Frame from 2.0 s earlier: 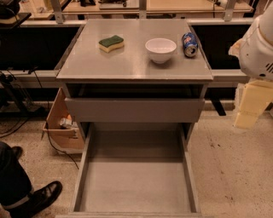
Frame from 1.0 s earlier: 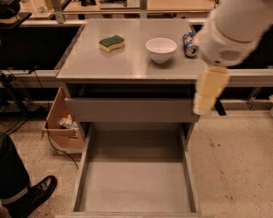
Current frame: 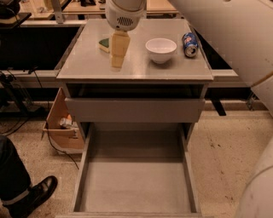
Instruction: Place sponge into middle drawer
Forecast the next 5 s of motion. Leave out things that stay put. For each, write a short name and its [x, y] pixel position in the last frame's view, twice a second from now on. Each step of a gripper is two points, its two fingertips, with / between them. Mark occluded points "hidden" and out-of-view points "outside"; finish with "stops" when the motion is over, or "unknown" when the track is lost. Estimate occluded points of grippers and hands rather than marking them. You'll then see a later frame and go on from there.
robot gripper: [116, 70]/[114, 15] [116, 70]/[116, 18] [116, 65]/[118, 18] [115, 60]/[120, 18] [112, 58]/[121, 20] [109, 56]/[120, 22] [102, 52]/[118, 24] [98, 48]/[115, 25] [99, 48]/[114, 29] [99, 48]/[113, 33] [98, 46]/[107, 38]

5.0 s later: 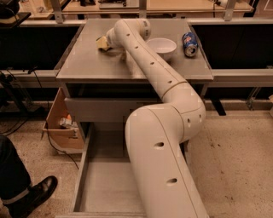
green and yellow sponge: [108, 43] [101, 33] [98, 22] [99, 26] [100, 29] [105, 35] [113, 46] [131, 70] [137, 78] [144, 86] [165, 108]
robot gripper: [98, 46]/[107, 38] [91, 39]/[102, 29] [90, 30]/[101, 20] [90, 34]/[102, 23] [91, 39]/[104, 26] [95, 45]/[108, 32] [103, 57]/[117, 41] [119, 82]/[136, 64] [125, 91]/[144, 72] [132, 100]/[152, 79] [154, 121]/[177, 96]

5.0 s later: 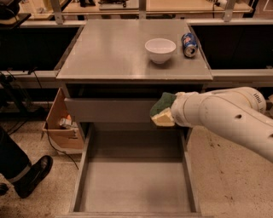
green and yellow sponge: [165, 108] [176, 122] [176, 120] [176, 135] [174, 151] [170, 163] [163, 171] [159, 173] [156, 174] [154, 176] [153, 180]
robot gripper: [154, 121]/[177, 96] [166, 135]/[187, 110] [166, 135]/[187, 108] [167, 149]/[187, 124] [165, 164]/[184, 142] [162, 174]/[179, 155] [155, 181]/[172, 163] [150, 182]/[167, 166] [147, 184]/[165, 167] [145, 185]/[163, 168] [144, 188]/[164, 166]

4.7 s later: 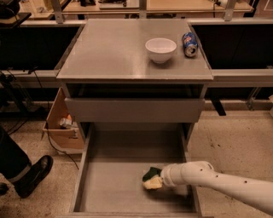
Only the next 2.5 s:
green and yellow sponge: [153, 177] [153, 181] stops
robot gripper: [144, 186]/[162, 169] [144, 189]/[166, 165] [149, 192]/[171, 162] [157, 193]/[178, 160] [169, 189]/[188, 155] [179, 179]/[200, 144]

